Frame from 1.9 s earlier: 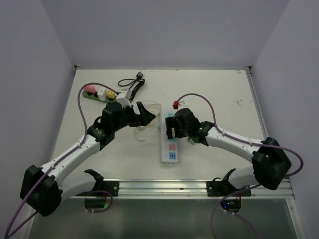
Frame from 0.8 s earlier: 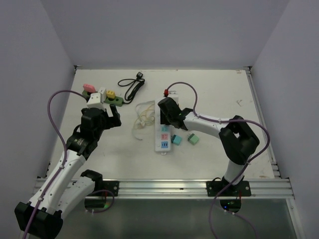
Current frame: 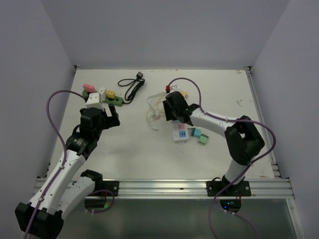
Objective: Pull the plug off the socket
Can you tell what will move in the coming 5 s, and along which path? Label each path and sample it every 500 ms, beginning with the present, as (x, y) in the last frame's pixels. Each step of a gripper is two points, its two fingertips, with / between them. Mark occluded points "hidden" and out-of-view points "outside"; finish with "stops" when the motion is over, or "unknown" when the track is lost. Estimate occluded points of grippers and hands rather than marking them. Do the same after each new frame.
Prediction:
white power strip: (177, 115) (177, 115) (200, 111) (227, 106) stops
green power strip with black cord: (103, 98) (103, 98) (103, 98) (103, 98) (103, 98) (103, 98) (103, 98) (107, 101) (133, 120) (144, 137) (145, 138)
pink cube plug: (89, 88) (89, 88) (89, 88) (89, 88) (89, 88) (89, 88) (89, 88) (96, 89) (128, 103) (144, 118) (147, 119)
teal plug adapter: (196, 133) (196, 133) (215, 131) hidden (252, 128) stops
light green plug adapter: (203, 139) (203, 139) (211, 143) (216, 145) stops
thin white and yellow cables: (157, 110) (160, 105) (180, 100) (195, 95) stops
robot's left gripper: (99, 117)/(117, 114) (94, 116)/(112, 112) (94, 117)/(112, 113) (97, 118)/(115, 115) (105, 113)/(122, 107) (104, 102)/(118, 92) (109, 102)/(120, 94) (113, 105)/(121, 100) (133, 130)/(142, 130) (138, 152)/(147, 154) (139, 148)/(153, 151)
robot's right gripper: (168, 115)/(177, 113) (147, 121)/(154, 116) (172, 112)/(180, 110) (188, 110)/(197, 110) (180, 111)/(194, 110) (176, 112)/(189, 111) (176, 112)/(188, 111) (176, 112)/(188, 111) (177, 112)/(189, 110) (177, 117)/(190, 116) (182, 121)/(195, 120)

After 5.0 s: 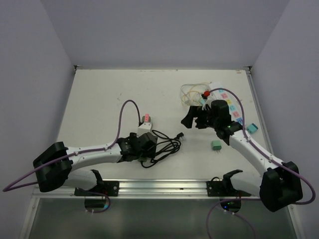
green power strip with black cord: (145, 138) (145, 138) (149, 135) (150, 134) (151, 134) (151, 134) (151, 134) (152, 132) (154, 130) (154, 131) (154, 133)
pink cube plug: (147, 119) (147, 119) (155, 117) (157, 117) (157, 117) (157, 117) (157, 116) (159, 115) (161, 113) (161, 114) (163, 116)
robot's left gripper: (139, 148)/(153, 151) (139, 147)/(149, 148) (142, 142)/(151, 145) (144, 135)/(157, 142) (139, 144)/(152, 149) (138, 145)/(148, 149) (139, 146)/(148, 150) (142, 141)/(150, 145) (141, 137)/(152, 142) (144, 139)/(151, 142) (143, 141)/(150, 144)
robot's right gripper: (182, 122)/(195, 120) (182, 123)/(195, 122) (182, 124)/(195, 123) (179, 127)/(193, 125) (170, 133)/(184, 130) (162, 137)/(175, 132) (159, 129)/(173, 125) (160, 128)/(175, 124) (163, 130)/(178, 126) (163, 130)/(178, 126) (158, 133)/(171, 128)

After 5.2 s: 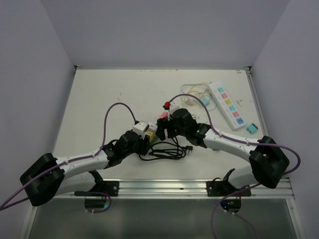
robot's left gripper: (144, 142)/(151, 145) (145, 143)/(151, 147) (144, 144)/(151, 148) (140, 143)/(153, 149) (139, 144)/(151, 150) (143, 146)/(151, 150) (147, 146)/(154, 149) (150, 147)/(157, 150) (149, 146)/(156, 149) (145, 149)/(153, 151) (146, 148)/(154, 150)
robot's right gripper: (156, 133)/(167, 128) (150, 129)/(159, 124) (150, 130)/(155, 128) (152, 131)/(156, 128) (153, 131)/(157, 129) (153, 131)/(157, 129) (154, 128)/(159, 125) (155, 128)/(160, 124) (155, 127)/(160, 124) (152, 115)/(165, 111) (162, 122)/(174, 127)

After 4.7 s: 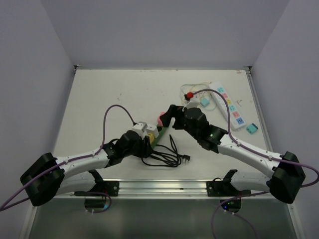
green power strip with black cord: (157, 136) (158, 136) (159, 135) (159, 135) (161, 135) (163, 136) (163, 137) (163, 137) (162, 136) (162, 135) (176, 131)
pink cube plug: (162, 118) (161, 118) (162, 117) (161, 116) (160, 116) (157, 119) (155, 121) (155, 122) (154, 121) (154, 120) (166, 117)
white cube plug: (153, 131) (152, 130) (153, 130) (152, 130) (154, 132) (157, 137) (157, 139) (157, 139) (156, 139) (152, 139) (146, 136)
yellow cube plug: (150, 138) (150, 137) (151, 137) (151, 137) (153, 140) (157, 147) (159, 150) (159, 151) (159, 150) (158, 149) (171, 145)
robot's left gripper: (146, 149)/(153, 151) (147, 148)/(154, 150) (148, 148)/(155, 149) (150, 149)/(157, 150) (148, 144)/(159, 146) (145, 139)/(159, 142) (148, 139)/(161, 143) (152, 139)/(162, 142) (152, 139)/(159, 141) (148, 139)/(156, 141) (139, 137)/(148, 138)
robot's right gripper: (160, 117)/(175, 117) (161, 124)/(171, 130) (158, 125)/(166, 132) (157, 128)/(160, 131) (159, 126)/(163, 127) (159, 129)/(163, 129) (159, 131)/(163, 130) (158, 131)/(162, 130) (159, 130)/(163, 128) (158, 129)/(162, 127) (173, 124)/(178, 123)

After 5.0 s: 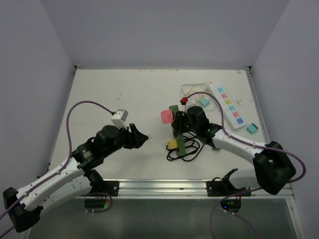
green power strip with black cord: (177, 130) (177, 131) (176, 132) (175, 132) (175, 132) (174, 133) (174, 133) (174, 133) (173, 133) (166, 134) (176, 131)
pink cube plug: (167, 117) (167, 118) (167, 118) (165, 119) (164, 119) (164, 119) (164, 120) (164, 120) (161, 121) (154, 123) (144, 121)
white cube plug: (146, 136) (137, 127) hidden hidden hidden hidden hidden hidden hidden (134, 115) (134, 115)
yellow cube plug: (172, 144) (173, 145) (173, 146) (173, 146) (173, 146) (173, 147) (173, 147) (173, 147) (171, 148) (167, 149) (172, 143)
robot's left gripper: (139, 136)/(147, 137) (130, 127)/(140, 126) (129, 112)/(138, 111) (128, 114)/(137, 111) (128, 117)/(143, 112) (140, 115)/(155, 113) (158, 120)/(169, 121) (161, 120)/(167, 120) (162, 120)/(164, 119) (154, 123)/(156, 122) (144, 120)/(146, 119)
robot's right gripper: (173, 124)/(178, 123) (172, 126)/(177, 124) (171, 126)/(175, 125) (169, 127)/(174, 125) (169, 127)/(173, 125) (169, 127)/(173, 126) (169, 127)/(173, 126) (168, 128)/(172, 126) (168, 128)/(171, 126) (161, 129)/(165, 127) (171, 125)/(175, 125)

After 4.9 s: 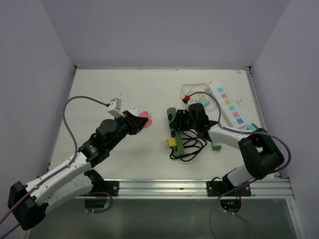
green power strip with black cord: (175, 131) (176, 131) (176, 131) (176, 131) (176, 131) (176, 131) (176, 131) (176, 131) (172, 133) (167, 133) (164, 133)
pink cube plug: (145, 119) (138, 129) (145, 119) (151, 118) stops
yellow cube plug: (171, 142) (172, 143) (172, 143) (172, 143) (172, 143) (172, 143) (173, 143) (173, 143) (168, 145) (163, 145) (159, 145)
robot's left gripper: (145, 119)/(147, 119) (138, 129)/(140, 128) (146, 119)/(148, 118) (148, 115)/(154, 112) (141, 112)/(153, 106) (153, 122)/(166, 120) (164, 141)/(177, 141) (172, 143)/(174, 143) (167, 145)/(170, 145) (160, 145)/(163, 144) (157, 145)/(160, 144)
robot's right gripper: (171, 125)/(175, 125) (172, 125)/(176, 125) (172, 125)/(176, 125) (172, 125)/(176, 125) (172, 125)/(176, 125) (171, 125)/(176, 125) (172, 125)/(176, 125) (172, 125)/(176, 124) (169, 126)/(174, 125) (165, 125)/(169, 125) (162, 126)/(166, 125)

